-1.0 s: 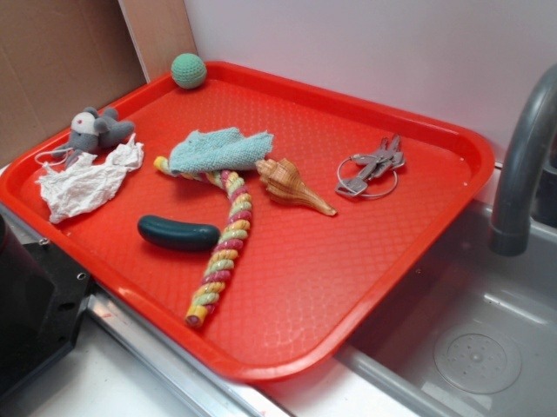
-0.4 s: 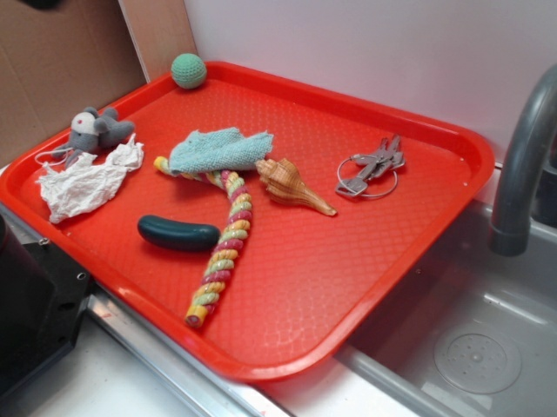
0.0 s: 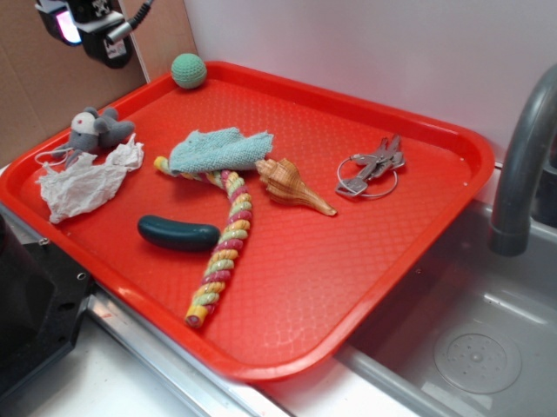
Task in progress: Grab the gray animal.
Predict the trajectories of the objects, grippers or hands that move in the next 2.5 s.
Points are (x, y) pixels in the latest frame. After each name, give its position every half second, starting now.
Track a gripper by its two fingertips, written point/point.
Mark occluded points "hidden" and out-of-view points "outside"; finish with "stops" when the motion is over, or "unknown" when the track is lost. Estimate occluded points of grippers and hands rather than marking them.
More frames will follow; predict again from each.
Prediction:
gray plush animal: (97, 134) (97, 134) (99, 133) (103, 123) (109, 82) (113, 4)
robot's right gripper: (75, 41)/(112, 59) (63, 77)/(94, 91) (77, 120)/(109, 133) (107, 141)/(135, 152) (117, 76)/(148, 86) outside

